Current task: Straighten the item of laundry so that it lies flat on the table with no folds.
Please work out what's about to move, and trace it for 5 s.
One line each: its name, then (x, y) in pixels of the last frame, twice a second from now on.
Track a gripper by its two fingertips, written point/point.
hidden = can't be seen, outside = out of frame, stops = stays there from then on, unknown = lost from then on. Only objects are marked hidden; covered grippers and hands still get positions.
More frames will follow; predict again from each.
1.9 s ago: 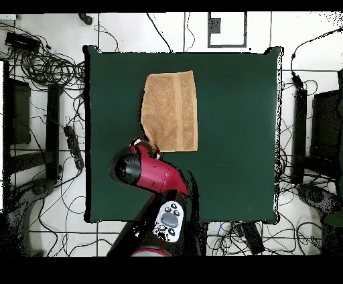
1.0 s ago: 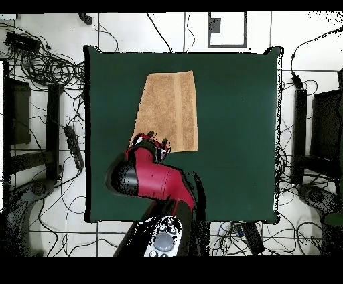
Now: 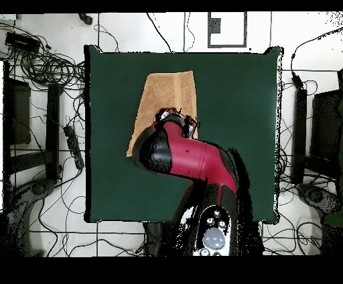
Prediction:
gripper: (180, 109)/(191, 116) (190, 109)/(200, 115) (186, 112)/(196, 117) (183, 114)/(193, 117) (182, 119)/(192, 121) (184, 120)/(194, 123) (191, 120)/(201, 123) (190, 126)/(200, 129) (188, 126)/(198, 129) (189, 126)/(198, 128) (191, 126)/(191, 126)

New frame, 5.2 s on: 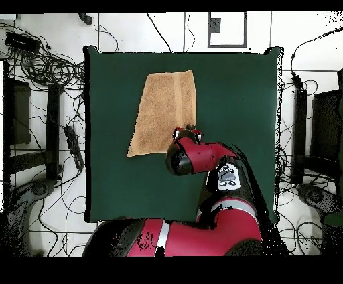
tan towel: (166, 115) (166, 116) (175, 126) (192, 142) (204, 150) (210, 153) stops
gripper: (191, 126)/(191, 126) (192, 128)/(192, 128) (202, 144)/(202, 144) (219, 161)/(219, 161) (232, 167)/(232, 167) (237, 168)/(237, 168) (233, 166)/(240, 170) (229, 166)/(240, 171) (226, 164)/(237, 168) (206, 155)/(217, 159) (176, 149)/(187, 151)

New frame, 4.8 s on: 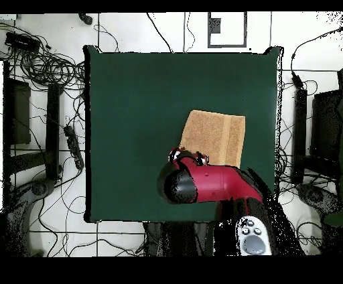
gripper: (188, 150)/(200, 153) (164, 153)/(174, 156) (162, 163)/(172, 165) (164, 162)/(174, 165) (164, 162)/(174, 165) (165, 161)/(174, 164) (177, 150)/(186, 154) (195, 130)/(205, 135) (198, 118)/(208, 122) (189, 107)/(199, 111) (188, 106)/(198, 110)

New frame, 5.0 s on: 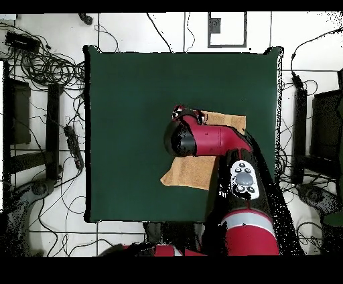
gripper: (188, 106)/(198, 110) (185, 113)/(195, 116) (185, 114)/(195, 117) (190, 114)/(200, 118) (211, 115)/(222, 120) (218, 117)/(229, 122) (209, 119)/(219, 124) (203, 122)/(213, 126) (201, 124)/(211, 128) (195, 125)/(205, 129) (191, 124)/(201, 128)

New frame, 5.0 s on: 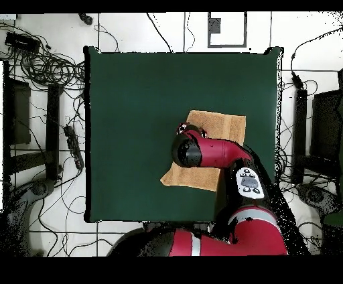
tan towel: (208, 153) (208, 153) (208, 153) (208, 152) (208, 151) (208, 151) (204, 144) (210, 137) (208, 131) stops
gripper: (191, 124)/(200, 128) (184, 125)/(193, 129) (183, 125)/(192, 128) (187, 124)/(196, 128) (193, 125)/(193, 126) (193, 125)/(193, 126) (197, 123)/(198, 123) (217, 119)/(218, 120) (199, 114)/(210, 119) (181, 111)/(192, 114) (154, 113)/(166, 115)

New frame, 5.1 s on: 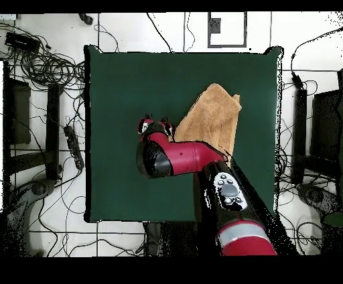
gripper: (151, 117)/(162, 119) (166, 122)/(176, 125) (182, 120)/(192, 123) (186, 117)/(197, 121) (185, 119)/(195, 122) (185, 119)/(195, 122) (185, 121)/(195, 124) (181, 124)/(191, 128) (176, 130)/(186, 133) (167, 139)/(176, 142) (161, 144)/(170, 147)

